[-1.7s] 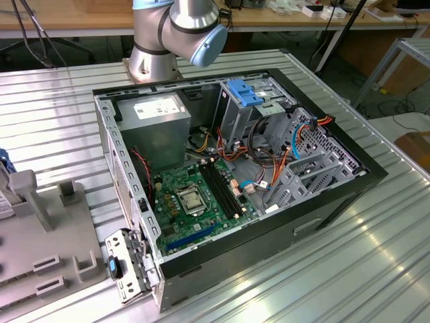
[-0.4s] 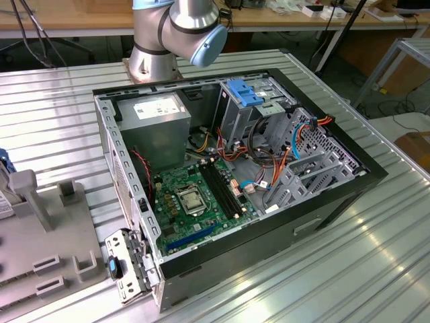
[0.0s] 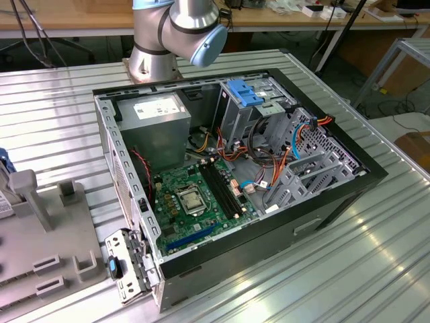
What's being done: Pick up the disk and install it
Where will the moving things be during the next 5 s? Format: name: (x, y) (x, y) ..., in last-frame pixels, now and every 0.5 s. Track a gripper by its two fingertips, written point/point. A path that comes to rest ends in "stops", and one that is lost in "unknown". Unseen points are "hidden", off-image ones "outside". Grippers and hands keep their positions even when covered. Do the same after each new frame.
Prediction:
hard disk in blue caddy: (2, 185) (2, 184) (2, 180) (2, 174) (2, 171) (2, 169) (1, 166) (1, 161) (1, 156) hidden hidden

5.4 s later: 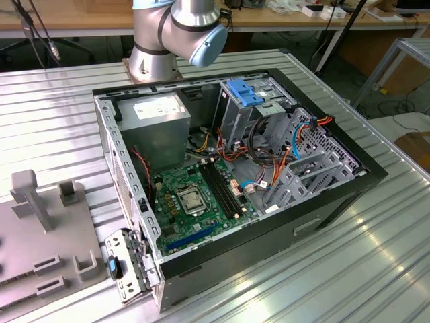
hard disk in blue caddy: hidden hidden hidden (1, 94) (4, 69) (13, 53) (27, 52) (42, 51) (58, 49) (79, 48) (90, 51)
gripper: outside outside outside outside outside outside outside outside (26, 5)/(29, 18) (49, 5)/(53, 17) (57, 10)/(62, 22)

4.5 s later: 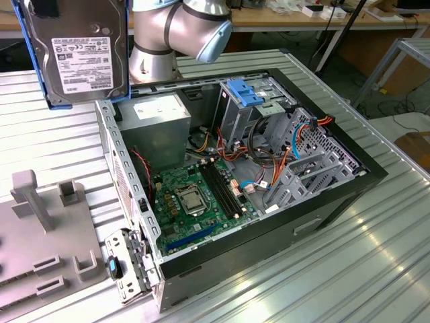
hard disk in blue caddy: (79, 48) (90, 51) (101, 52) (112, 52) (124, 52) (140, 53) (153, 57) (162, 62) (171, 67) (183, 71) (200, 73)
gripper: (49, 5)/(53, 17) (57, 10)/(62, 22) (75, 12)/(79, 24) (89, 12)/(94, 24) (99, 14)/(104, 26) (121, 17)/(127, 28) (134, 21)/(140, 33) (141, 26)/(148, 37) (147, 32)/(154, 43) (163, 38)/(170, 50) (180, 41)/(189, 52)

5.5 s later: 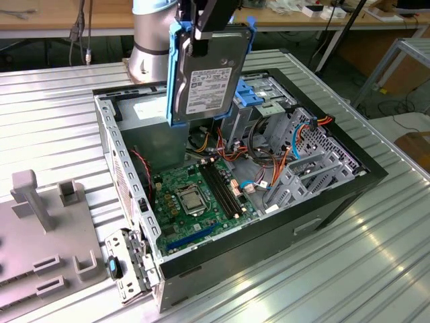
hard disk in blue caddy: (208, 75) (218, 76) (226, 77) (229, 79) (232, 81) (233, 81) (235, 82) (238, 83) (244, 86) (251, 90) (259, 95)
gripper: (192, 43)/(200, 55) (206, 43)/(215, 54) (216, 45)/(225, 57) (220, 49)/(230, 61) (220, 49)/(230, 61) (220, 49)/(230, 61) (221, 49)/(230, 61) (224, 50)/(234, 62) (232, 53)/(242, 65) (242, 61)/(253, 73) (249, 65)/(260, 78)

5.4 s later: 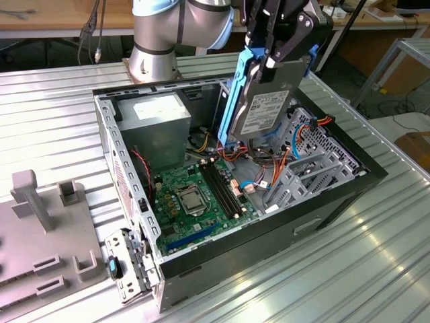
hard disk in blue caddy: (265, 99) (270, 103) (274, 107) (279, 111) (287, 115) (298, 119) (307, 120) (320, 120) (327, 120) (330, 122) (332, 125)
gripper: (254, 67)/(265, 79) (261, 72)/(272, 85) (266, 76)/(278, 89) (271, 80)/(283, 93) (278, 84)/(290, 97) (290, 88)/(303, 101) (301, 89)/(314, 102) (315, 89)/(328, 101) (325, 89)/(338, 101) (329, 92)/(342, 103) (331, 95)/(344, 106)

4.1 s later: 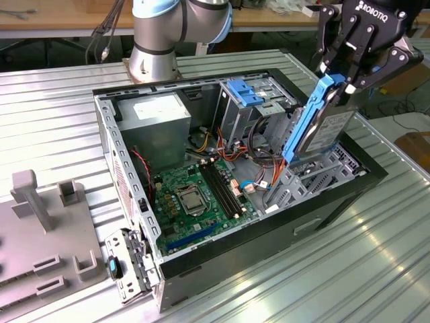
hard disk in blue caddy: (328, 120) (330, 123) (332, 125) (334, 128) (335, 131) (335, 132) (335, 133) (335, 135) stops
gripper: (326, 89)/(339, 101) (330, 92)/(343, 104) (331, 95)/(344, 107) (333, 97)/(346, 109) (335, 102)/(349, 113) (335, 103)/(348, 115) (335, 104)/(348, 116) (335, 107)/(348, 119) (334, 109)/(347, 121) stops

